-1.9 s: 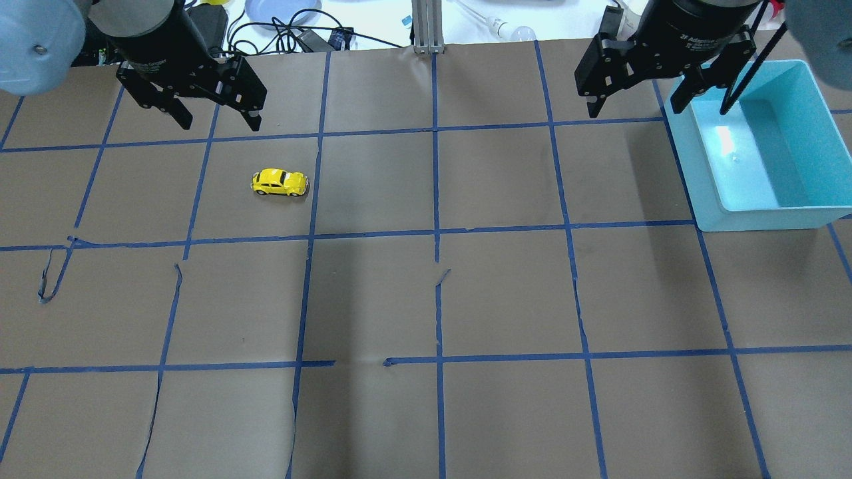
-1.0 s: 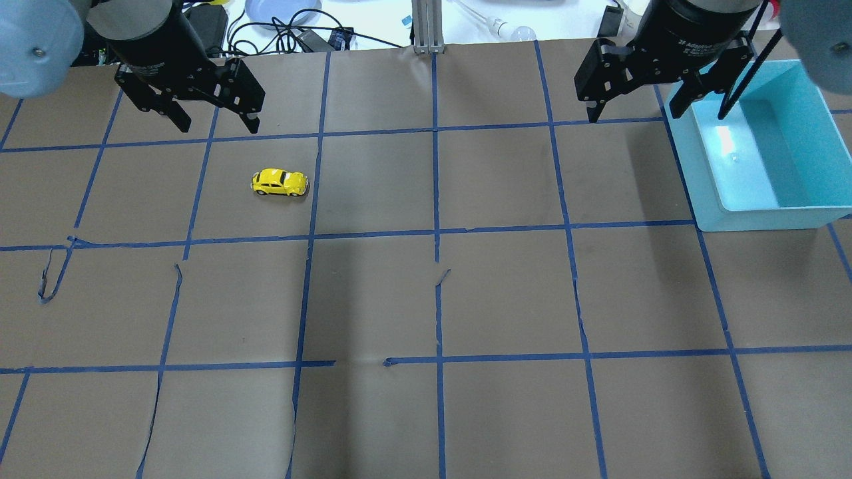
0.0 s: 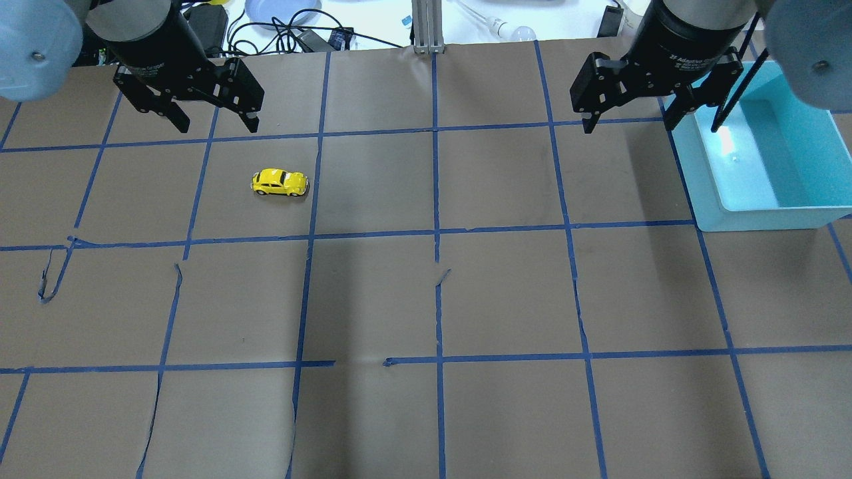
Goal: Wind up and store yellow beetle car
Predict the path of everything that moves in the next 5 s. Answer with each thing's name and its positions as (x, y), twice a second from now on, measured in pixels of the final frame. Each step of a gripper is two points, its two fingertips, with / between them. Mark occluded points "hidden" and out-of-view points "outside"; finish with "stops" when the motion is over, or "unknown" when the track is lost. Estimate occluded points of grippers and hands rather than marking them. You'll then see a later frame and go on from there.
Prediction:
robot's left gripper: (190, 129)/(253, 127) (190, 128)/(253, 125) (191, 128)/(254, 125) (191, 132)/(254, 130) (193, 133)/(256, 130) (194, 133)/(256, 130) (194, 133)/(257, 131) (201, 134)/(262, 125) (228, 157)/(274, 124) (238, 175)/(269, 137) (255, 190)/(277, 152)

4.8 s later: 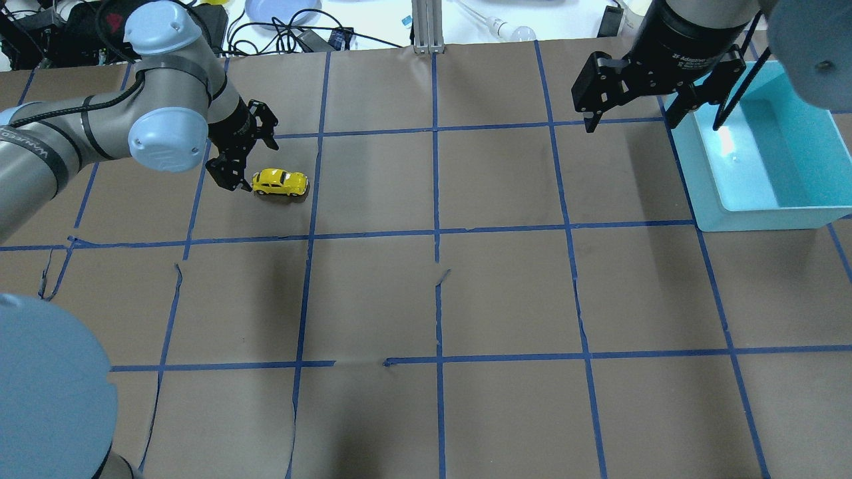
yellow beetle toy car: (280, 182) (281, 181) (282, 180) (286, 172) (302, 163) (321, 162) (316, 165) (311, 168) (294, 171) (273, 173) (244, 175)
robot's left gripper: (249, 187)/(273, 149) (265, 198)/(285, 162) (273, 199)/(289, 169) (276, 182)/(285, 165) (302, 172)/(307, 153) (324, 175)/(326, 156) (323, 179)/(325, 161) (315, 181)/(317, 163) (295, 183)/(298, 165) (272, 185)/(276, 167) (242, 188)/(247, 170)

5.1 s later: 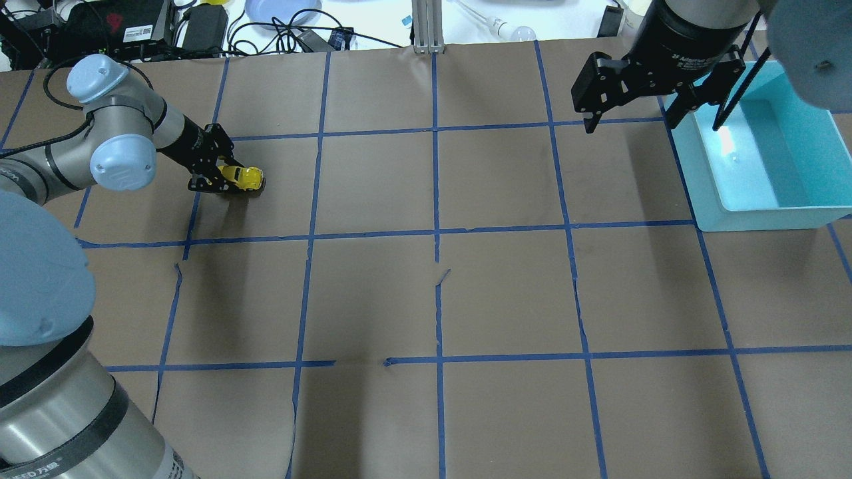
yellow beetle toy car: (237, 176) (231, 178) (308, 178) (450, 180) (628, 180) (653, 181) stops
robot's left gripper: (237, 189)/(242, 171) (223, 189)/(228, 166) (207, 186)/(220, 147) (156, 157)/(199, 128) (114, 136)/(174, 120) (85, 153)/(154, 144) (111, 150)/(181, 142) (129, 147)/(197, 139) (145, 144)/(212, 144) stops
robot's right gripper: (591, 126)/(665, 122) (591, 126)/(665, 123) (591, 126)/(665, 123) (590, 127)/(664, 123) (589, 128)/(664, 124) (589, 131)/(659, 120) (587, 145)/(620, 107) (638, 138)/(633, 93) (661, 158)/(642, 119) (661, 175)/(645, 137) (661, 190)/(649, 154)

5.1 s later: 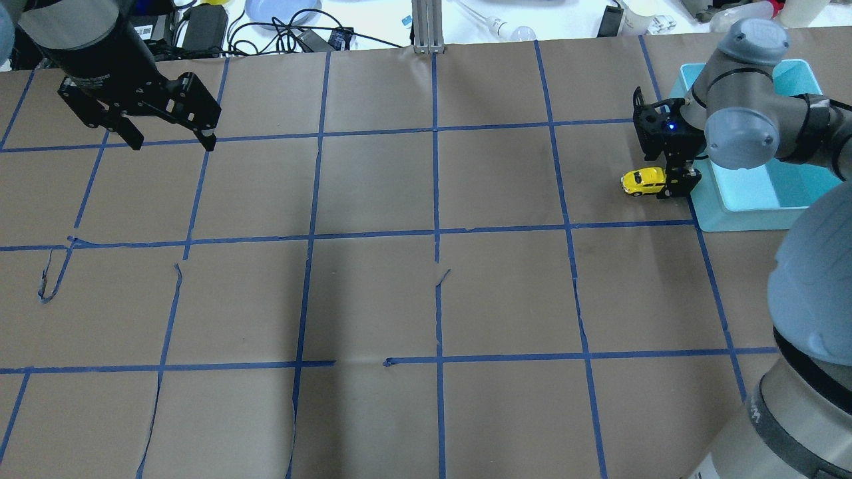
yellow beetle toy car: (651, 182) (652, 186) (651, 161) (716, 128) (767, 142) (761, 150) (754, 158) stops
robot's right gripper: (663, 194)/(652, 158) (663, 194)/(658, 176) (657, 169)/(654, 150) (738, 129)/(734, 109) (780, 153)/(774, 134) (772, 165)/(766, 146) (781, 151)/(774, 111) (637, 131)/(657, 91) (509, 146)/(570, 115) (532, 130)/(601, 114) (550, 125)/(616, 113)

